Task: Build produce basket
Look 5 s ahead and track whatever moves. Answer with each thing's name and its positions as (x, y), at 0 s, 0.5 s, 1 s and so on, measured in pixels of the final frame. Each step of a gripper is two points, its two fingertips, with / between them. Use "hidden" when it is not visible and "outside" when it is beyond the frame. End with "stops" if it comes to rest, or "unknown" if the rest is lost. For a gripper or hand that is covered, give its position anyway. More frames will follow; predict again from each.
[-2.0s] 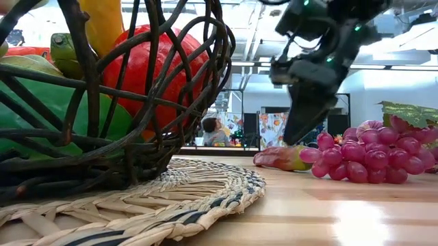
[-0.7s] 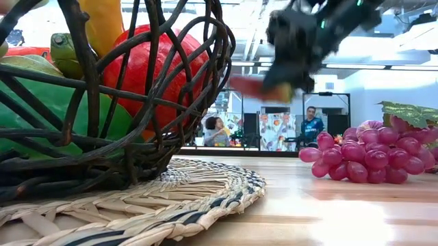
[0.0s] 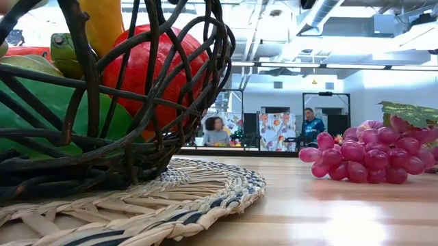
long red pepper: hidden hidden hidden hidden hidden hidden hidden hidden (17, 22) (37, 36) (72, 63)
bunch of pink grapes: (373, 149) (373, 149) (373, 149) (373, 149) (373, 149) (373, 149) (373, 149) (373, 149) (374, 150) (374, 145) (356, 106)
yellow pepper: (101, 26) (101, 26) (101, 26) (101, 26) (101, 26) (101, 26) (95, 30) (84, 37) (82, 42) (80, 50) (85, 56)
green zucchini: (68, 56) (68, 56) (68, 56) (68, 56) (68, 56) (68, 56) (64, 54) (56, 51) (53, 52) (49, 53) hidden
robot's right gripper: outside outside outside outside outside outside outside outside (353, 65)/(335, 84) (420, 171)/(384, 171) (368, 133)/(354, 136)

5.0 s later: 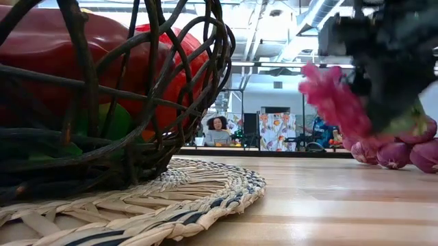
bunch of pink grapes: (356, 106) hidden hidden hidden hidden hidden hidden hidden (270, 1) (279, 100) (286, 151)
robot's right gripper: (368, 133)/(354, 136) outside outside outside outside outside outside outside outside outside outside/(283, 26)

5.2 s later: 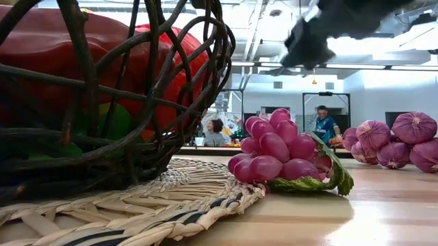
bunch of pink grapes: (287, 152) (281, 149) (282, 120) (284, 52) (283, 2) (282, 0) hidden hidden hidden (257, 0) hidden
robot's right gripper: (314, 39)/(286, 68) (293, 159)/(274, 163) (286, 158)/(284, 159) (289, 50)/(287, 53) outside/(280, 0) outside outside outside outside outside outside

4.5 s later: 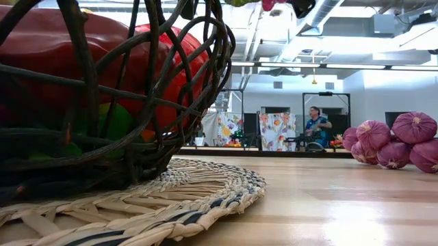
long red pepper: (72, 63) (72, 58) (72, 54) (72, 49) (71, 43) (70, 38) stops
string of purple onions: (396, 142) (396, 142) (396, 142) (396, 142) (396, 142) (396, 142) (397, 142) (398, 142) (389, 140) (344, 87) (311, 21)
yellow pepper: (85, 56) hidden hidden hidden hidden (89, 68) stops
robot's right gripper: outside outside outside outside (340, 58)/(331, 71) (337, 112)/(347, 112) (354, 148)/(372, 141) (364, 163)/(379, 152) (342, 150)/(348, 146) (282, 61)/(288, 65) outside

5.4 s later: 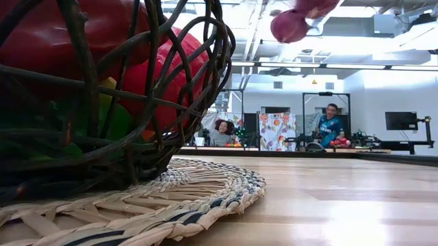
string of purple onions: (301, 8) (270, 2) (250, 0) hidden hidden hidden hidden (174, 3) (169, 7) (162, 11) (188, 18)
yellow pepper: (89, 68) (89, 68) (89, 68) (89, 68) (89, 68) (89, 68) (89, 68) (89, 68) (89, 68) (87, 69) (79, 74)
robot's left gripper: outside outside outside outside outside outside outside (157, 1)/outside outside (130, 16)/(126, 13) (156, 11)/(149, 8)

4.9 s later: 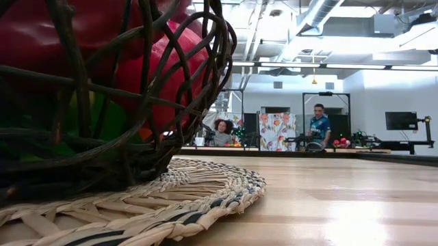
string of purple onions: (174, 12) (241, 42) (229, 31) (210, 19) (187, 11) (181, 9) (188, 9) (195, 12) stops
yellow pepper: (79, 74) (79, 74) (79, 74) (79, 74) (89, 75) (104, 77) stops
robot's left gripper: (152, 21)/(147, 19) (144, 18)/(118, 11) (136, 20)/(111, 11) (132, 19)/(112, 10) outside outside outside outside outside outside (92, 28)/(88, 21)
robot's right gripper: outside outside (260, 23)/(258, 37) outside/(214, 9) outside outside outside outside outside outside outside/(339, 6)

